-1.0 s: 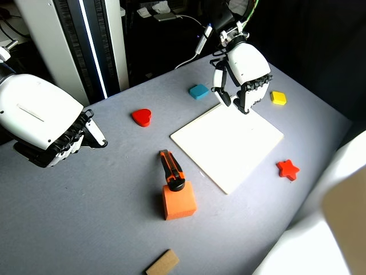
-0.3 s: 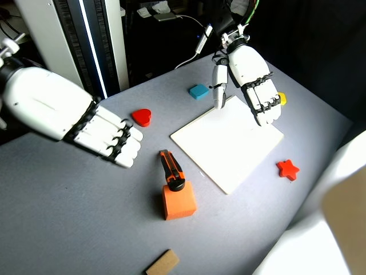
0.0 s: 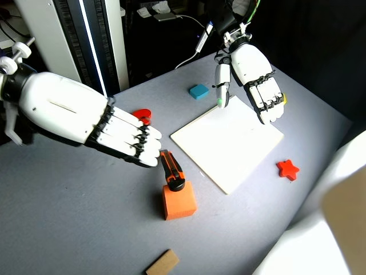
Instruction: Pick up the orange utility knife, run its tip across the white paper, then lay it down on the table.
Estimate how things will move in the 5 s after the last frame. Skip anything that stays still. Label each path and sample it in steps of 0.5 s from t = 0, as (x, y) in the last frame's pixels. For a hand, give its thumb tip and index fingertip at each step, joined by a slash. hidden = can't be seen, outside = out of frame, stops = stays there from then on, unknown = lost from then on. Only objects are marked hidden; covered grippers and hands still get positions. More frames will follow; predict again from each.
orange and black utility knife: (173, 171) (173, 171) (173, 171) (173, 171) (173, 171) (173, 171) (173, 171) hidden (181, 164) hidden hidden
orange cube: (179, 201) (179, 201) (179, 201) (179, 201) (179, 201) (179, 201) (177, 201) (169, 201) (165, 201) stops
left robot hand: (117, 136)/(160, 136) (137, 140)/(170, 129) (157, 156)/(188, 143) (163, 164)/(200, 153) (165, 172)/(208, 159) (166, 175)/(209, 164) (167, 177)/(206, 168) (170, 174)/(192, 165) (176, 172)/(194, 162) (199, 174)/(216, 162) (215, 169)/(226, 157)
right robot hand: (221, 107)/(265, 123) (227, 108)/(270, 124) (227, 109)/(271, 124) (225, 109)/(269, 125) (225, 109)/(268, 125) (223, 109)/(266, 126) (222, 109)/(265, 126) (222, 109)/(264, 126) (222, 109)/(265, 126) (224, 110)/(267, 127) (229, 111)/(272, 128)

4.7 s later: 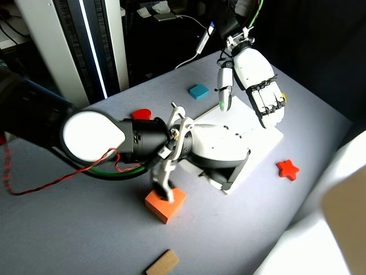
orange and black utility knife: hidden hidden hidden (221, 131) (207, 135) (204, 129) (200, 126) (178, 149) (160, 167) (162, 168) (163, 169)
orange cube: (165, 201) (165, 201) (165, 201) (165, 201) (165, 201) (165, 201) (165, 200) (166, 200) (167, 200) (172, 199) (176, 199)
left robot hand: (209, 175)/(224, 163) (220, 164)/(228, 153) (230, 154)/(232, 144) (241, 144)/(236, 135) (228, 144)/(222, 136) (225, 140)/(219, 132) (215, 136)/(213, 129) (182, 152)/(188, 146) (157, 164)/(170, 157) (158, 155)/(178, 149) (160, 147)/(186, 142)
right robot hand: (224, 111)/(268, 128) (232, 112)/(275, 127) (239, 113)/(283, 127) (247, 114)/(290, 127) (246, 114)/(288, 127) (244, 114)/(287, 127) (238, 113)/(280, 127) (224, 111)/(266, 128) (213, 109)/(255, 128) (213, 109)/(253, 128) (213, 109)/(252, 128)

